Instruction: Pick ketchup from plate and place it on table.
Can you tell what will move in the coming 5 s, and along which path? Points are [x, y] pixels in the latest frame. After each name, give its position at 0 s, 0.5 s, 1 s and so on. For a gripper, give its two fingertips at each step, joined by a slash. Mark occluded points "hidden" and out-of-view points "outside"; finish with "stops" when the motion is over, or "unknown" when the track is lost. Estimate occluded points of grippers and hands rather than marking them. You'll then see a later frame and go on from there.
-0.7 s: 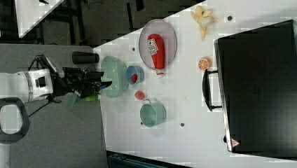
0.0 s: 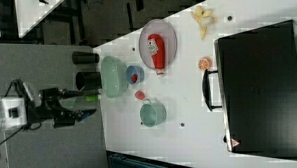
red ketchup bottle: [156, 53] [156, 53] [156, 53] [156, 53] [156, 53] [155, 51] [153, 48] [137, 50] [120, 51] [126, 62] [153, 82]
black robot gripper: [96, 110]/[84, 93] [125, 94]/[114, 84] [146, 80]/[136, 74] [155, 68]/[146, 65] [164, 56]/[156, 55] [165, 54]/[156, 54] [164, 52]/[156, 52] [148, 56]/[139, 55] [133, 59]/[123, 58] [138, 71]/[128, 69] [163, 91]/[152, 87]

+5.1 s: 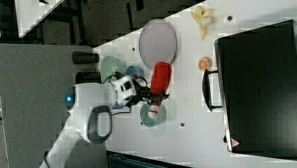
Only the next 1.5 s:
red ketchup bottle: [160, 87] [170, 91] [179, 95] [180, 100]
black robot gripper: [168, 96]/[158, 91] [175, 101]/[164, 94] [178, 103]/[166, 94] [170, 100]/[157, 90]

